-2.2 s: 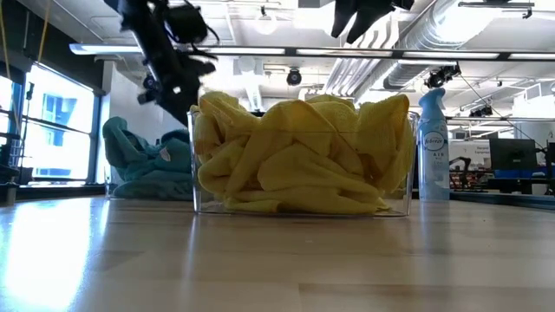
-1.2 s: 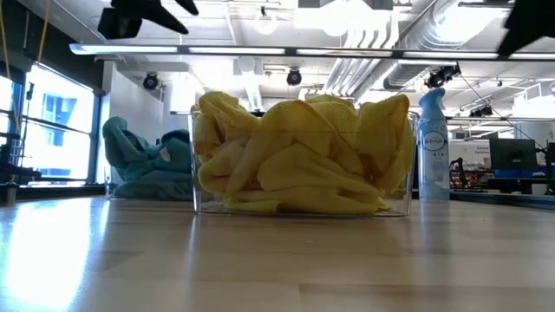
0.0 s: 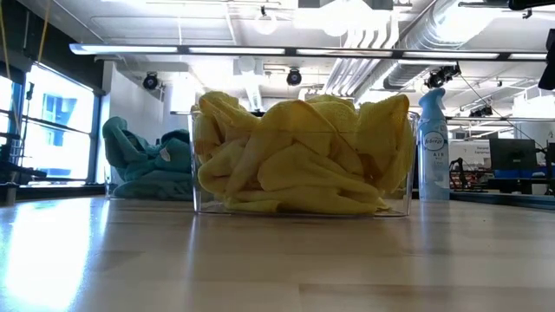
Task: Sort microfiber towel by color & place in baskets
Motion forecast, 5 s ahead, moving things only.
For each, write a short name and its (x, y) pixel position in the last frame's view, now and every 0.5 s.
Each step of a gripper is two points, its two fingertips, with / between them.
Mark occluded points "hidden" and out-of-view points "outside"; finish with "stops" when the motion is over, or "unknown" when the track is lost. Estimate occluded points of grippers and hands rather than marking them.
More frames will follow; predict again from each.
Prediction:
teal microfiber towel: hidden hidden hidden (56, 166) (145, 93) (152, 102) (163, 104) (162, 135) (159, 150) (160, 148) (168, 135)
robot's left gripper: (8, 2)/outside outside outside (45, 68)/(45, 68) (179, 4)/(179, 4) (167, 47)/(167, 47) (178, 65)/(178, 65) (166, 119)/(166, 119) (159, 158)/(162, 158) (165, 150)/(171, 150) (184, 109)/(191, 108)
robot's right gripper: (551, 92)/(543, 114) (534, 89)/(528, 110) (533, 90)/(527, 111) (528, 94)/(523, 113) (505, 90)/(505, 109) (463, 99)/(474, 116) (436, 106)/(450, 121) (433, 105)/(447, 119) (427, 107)/(442, 121) stops

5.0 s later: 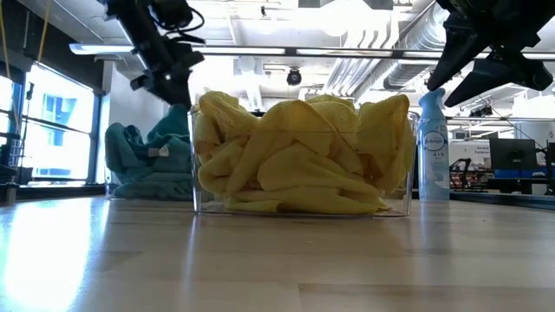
teal microfiber towel: (168, 135) (166, 151) stops
robot's left gripper: (184, 109)/(191, 108) (170, 171)/(177, 173) (171, 162)/(178, 163) (155, 112)/(163, 111) (179, 118)/(187, 117) (172, 173)/(181, 173) (176, 129)/(185, 127) (171, 83)/(179, 76) (164, 95)/(174, 86) (157, 94)/(168, 83) (151, 93)/(161, 82)
robot's right gripper: (427, 109)/(442, 123) (427, 109)/(442, 123) (427, 109)/(442, 123) (427, 109)/(442, 123) (427, 109)/(442, 123) (427, 109)/(442, 123) (427, 109)/(442, 123) (472, 115)/(485, 129) outside outside outside

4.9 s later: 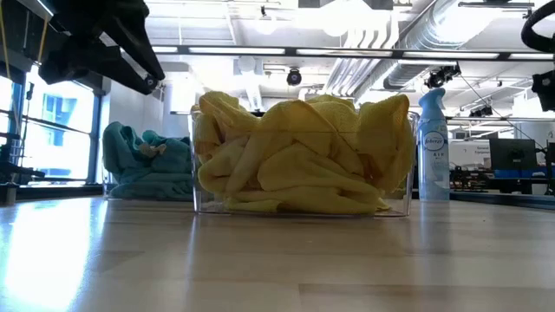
yellow microfiber towel: hidden hidden hidden (540, 116) (527, 117) (494, 134) (506, 143) (512, 191) (513, 201) (513, 202) (428, 111)
blue microfiber towel: hidden hidden hidden (514, 171) (472, 126) (460, 130) (470, 146) (492, 190) (496, 199) stops
robot's left gripper: (152, 92)/(163, 81) (142, 82)/(149, 72) (148, 55)/(151, 45) (150, 62)/(152, 52) (151, 62)/(153, 52) (152, 61)/(154, 51) (152, 61)/(154, 51) (152, 61)/(154, 51) (152, 62)/(154, 51) (152, 61)/(154, 51) (148, 61)/(149, 50)
robot's right gripper: outside outside outside outside (542, 14)/(542, 14) (476, 23)/(478, 25) (511, 38)/(521, 42) outside outside outside outside

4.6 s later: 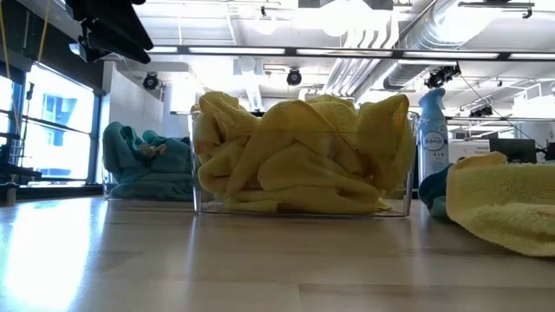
yellow microfiber towel: (513, 202) (397, 77) (327, 55) (308, 94) (319, 131) (317, 124) (312, 89) (317, 95) (317, 97) (312, 110) (309, 137)
clear basket of yellow towels: (303, 163) (303, 163) (303, 163) (303, 163) (312, 164) (315, 164) (317, 164) (317, 164) (317, 164) (316, 164) (310, 165)
robot's left gripper: (150, 61)/(152, 51) (147, 61)/(148, 50) (145, 61)/(144, 50) (140, 66)/(137, 58) (140, 67)/(137, 59) (139, 67)/(136, 58) (137, 67)/(134, 58) (137, 67)/(134, 58) (137, 67)/(134, 58) (143, 70)/(141, 62) (141, 70)/(139, 62)
robot's right gripper: outside outside outside (288, 107)/(288, 107) (288, 194)/(288, 194) (271, 184)/(282, 190) (284, 109)/(297, 120) (309, 126)/(322, 129) (308, 94)/(321, 103) (296, 141)/(312, 149) (294, 200)/(310, 205)

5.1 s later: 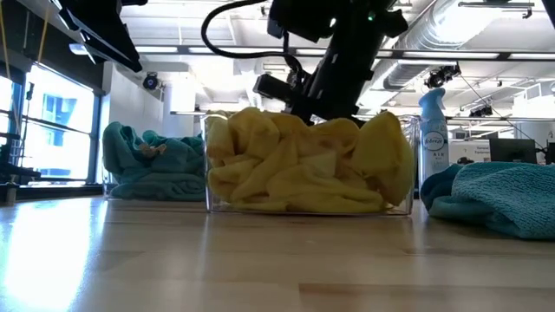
yellow microfiber towel: (309, 140) (309, 128) (309, 118) stops
blue microfiber towel: (496, 199) (496, 199) (496, 199) (496, 199) (484, 181) (422, 100) (362, 36) (308, 41) (254, 47) (219, 48) (186, 89)
robot's left gripper: (141, 70)/(139, 62) (141, 70)/(139, 62) (142, 70)/(141, 60) (149, 62)/(150, 51) (157, 53)/(158, 41) (194, 3)/outside outside outside outside outside (194, 46)/(194, 46)
robot's right gripper: (293, 196)/(310, 201) (296, 131)/(312, 140) (369, 74)/(384, 84) (540, 140)/outside outside (510, 41)/(510, 41) outside (258, 3)/(258, 3) outside (259, 1)/(263, 8) (338, 49)/(350, 54)

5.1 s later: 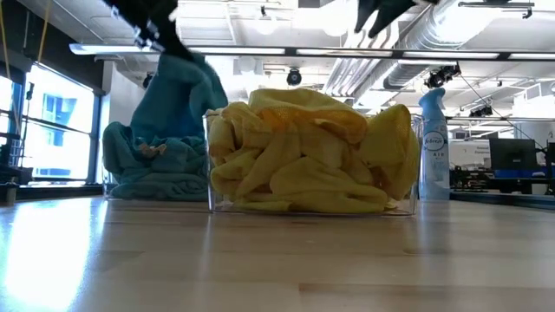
blue microfiber towel: (179, 100) (170, 134) (172, 146) (173, 143) (172, 137) stops
robot's left gripper: (191, 59)/(192, 59) (179, 134)/(180, 134) (173, 172)/(179, 171) (177, 133)/(184, 130) (176, 99)/(183, 94) (196, 65)/(198, 55) (171, 24)/(166, 11) (132, 9)/outside (145, 81)/(136, 71) (143, 93)/(133, 85) (143, 69)/(132, 59)
robot's right gripper: (354, 48)/(366, 52) (380, 27)/(392, 33) (379, 27)/(392, 33) (381, 29)/(394, 35) (382, 29)/(395, 35) (403, 39)/(413, 43) (404, 77)/(414, 79) (399, 84)/(410, 86) (394, 81)/(405, 84) (399, 92)/(403, 93) (407, 108)/(407, 108)

